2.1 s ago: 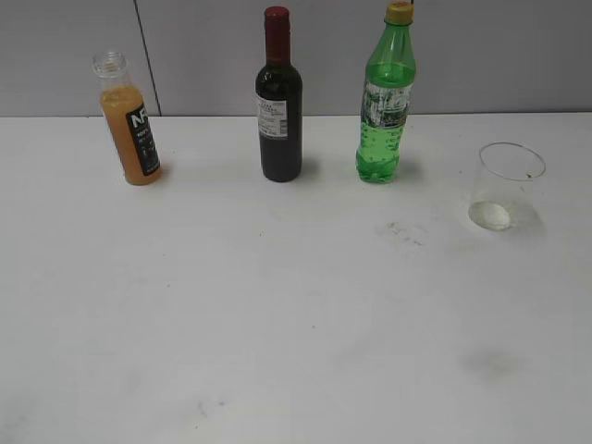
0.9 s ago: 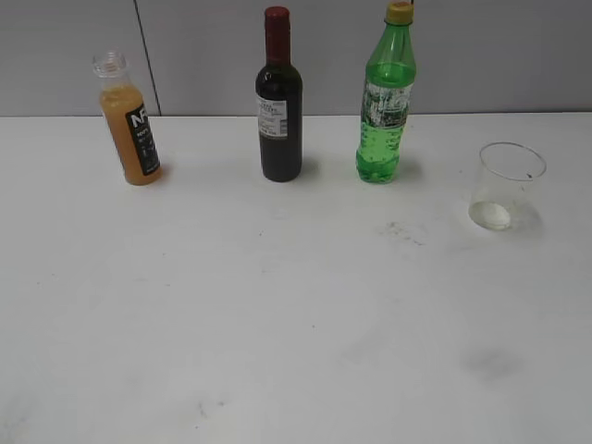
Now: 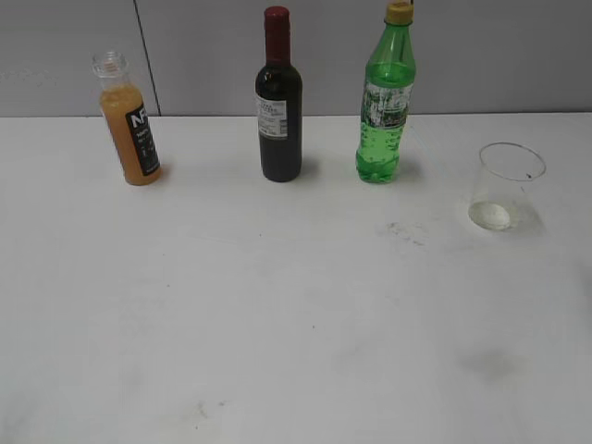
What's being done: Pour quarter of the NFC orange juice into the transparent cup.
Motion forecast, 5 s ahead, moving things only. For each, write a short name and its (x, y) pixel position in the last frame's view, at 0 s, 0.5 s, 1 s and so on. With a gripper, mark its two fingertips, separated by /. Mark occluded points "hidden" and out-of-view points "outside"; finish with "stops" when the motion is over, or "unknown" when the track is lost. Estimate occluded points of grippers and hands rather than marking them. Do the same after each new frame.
robot's right gripper: outside (552, 137)/outside (539, 182)/outside (503, 256)/(551, 251) (490, 236)/(544, 230) (479, 215)/(532, 210) (475, 206)/(526, 206) (466, 194)/(514, 194) (464, 197)/(510, 197) stops

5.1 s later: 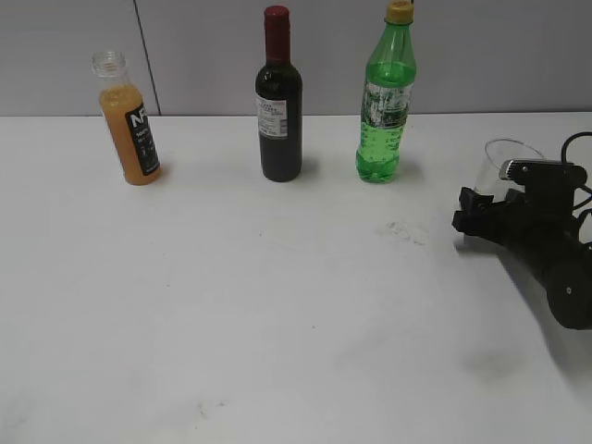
transparent cup: (504, 182) (455, 176) (388, 176) (304, 160) (263, 208) (262, 236) (266, 240) (271, 238) stops
robot's right gripper: (467, 195)/(505, 195) (419, 194)/(452, 181) (353, 198)/(377, 175) (260, 188)/(276, 155) (231, 243)/(243, 208) (243, 278)/(249, 242) (246, 288)/(252, 246) (265, 286)/(272, 245) (298, 291)/(298, 249) (333, 252)/(342, 218) (388, 193)/(404, 163)

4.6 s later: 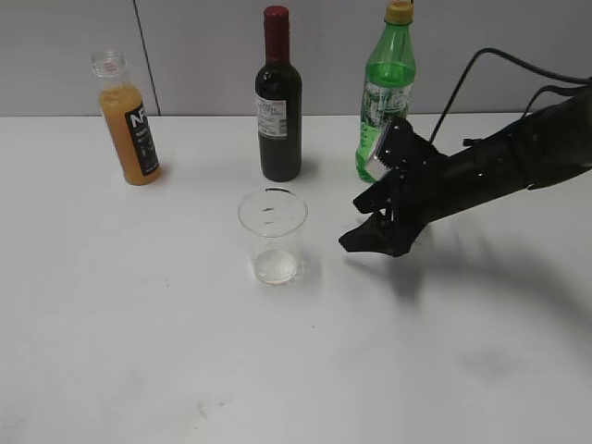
robot's right gripper: (347, 244)/(357, 212) (400, 177)/(419, 146) (514, 100)/(564, 86) (537, 103)/outside (520, 69)/(578, 74) (585, 69)/outside outside outside outside outside outside

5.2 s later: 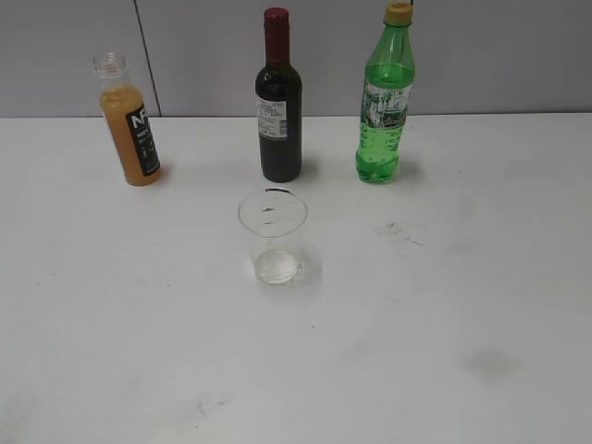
robot's left gripper: outside outside outside outside outside outside outside/(41, 106) (36, 142)/(92, 147) (82, 147)/(133, 152) (111, 135)/(157, 138) (121, 128)/(157, 130)

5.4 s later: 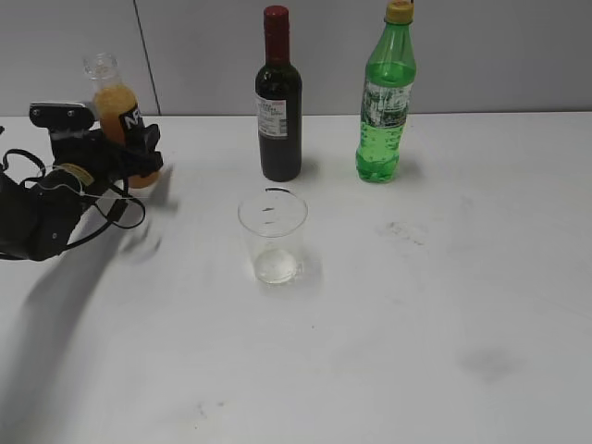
NFC orange juice bottle: (123, 125) (119, 147) (137, 174) (151, 185) (155, 183) (159, 173) (163, 175) (164, 176) (163, 174) (162, 172) (153, 142)
robot's left gripper: (122, 130)/(152, 131) (105, 150)/(140, 160) (124, 162)/(158, 188) (134, 168)/(159, 204) (141, 156)/(158, 196) (147, 144)/(161, 184) (152, 150)/(164, 191) (153, 150)/(164, 190) (151, 147)/(163, 187) (150, 145)/(163, 186) (149, 138)/(178, 173)

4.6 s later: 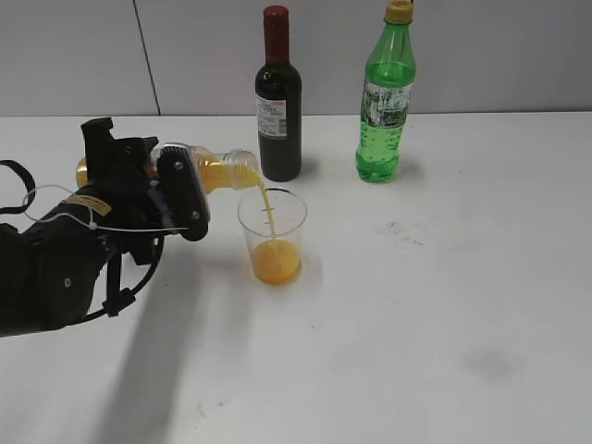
NFC orange juice bottle: (162, 172) (151, 135) (103, 97) (99, 101) (119, 124) (122, 132) stops
robot's left gripper: (150, 145)/(163, 185) (145, 130)/(181, 160) (91, 108)/(134, 112) (98, 96)/(134, 96) (116, 137)/(151, 135) (104, 146)/(155, 145) (35, 163)/(95, 163) outside outside outside outside

